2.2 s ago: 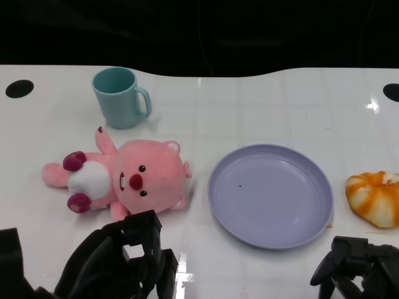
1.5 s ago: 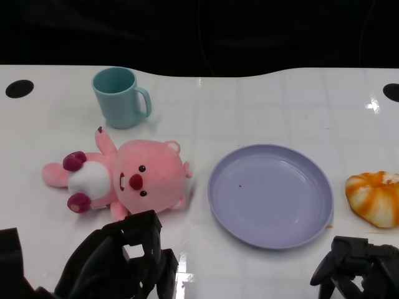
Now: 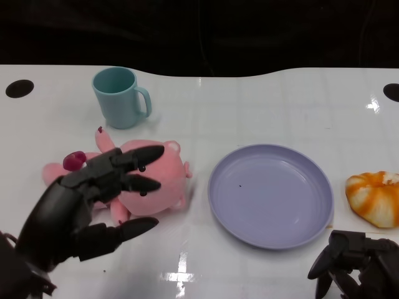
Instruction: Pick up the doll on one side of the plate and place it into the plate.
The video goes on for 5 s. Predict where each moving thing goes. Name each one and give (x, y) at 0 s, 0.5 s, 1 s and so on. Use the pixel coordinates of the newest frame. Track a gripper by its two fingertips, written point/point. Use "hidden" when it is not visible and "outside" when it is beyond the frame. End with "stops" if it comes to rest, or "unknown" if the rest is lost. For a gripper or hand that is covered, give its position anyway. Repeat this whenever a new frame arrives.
pink plush doll: (125, 178) (125, 178) (125, 178) (125, 178) (125, 177) (124, 175) (123, 172) (126, 176) (127, 180) (140, 171) (156, 158)
left gripper: (158, 221)/(164, 149) (138, 214)/(145, 138) (119, 207)/(127, 127) (103, 202)/(114, 126) (97, 202)/(113, 139) (100, 199)/(113, 148) (103, 194)/(111, 156) (105, 197)/(114, 156) (106, 199)/(118, 154) (118, 190)/(131, 139) (134, 178)/(148, 121)

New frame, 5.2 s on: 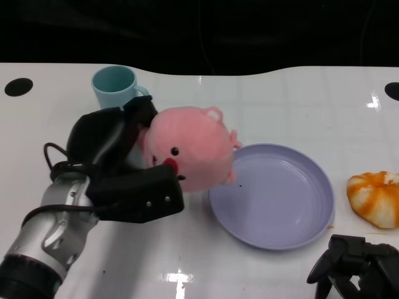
pink plush doll: (162, 153) (219, 153) (255, 162) (264, 185) (263, 192) stops
left gripper: (140, 173)/(154, 114) (194, 173)/(210, 116) (229, 180)/(244, 127) (236, 190)/(264, 145) (237, 193)/(276, 129) (227, 198)/(261, 128) (215, 205)/(239, 133) (202, 216)/(217, 146) (184, 244)/(191, 189) (173, 271)/(171, 223) (171, 287)/(166, 233)
right gripper: (318, 298)/(308, 282) (318, 298)/(307, 284) (315, 298)/(303, 287) (314, 298)/(301, 287) (314, 298)/(300, 286) (315, 298)/(303, 284) (317, 298)/(305, 283) (319, 298)/(307, 282) stops

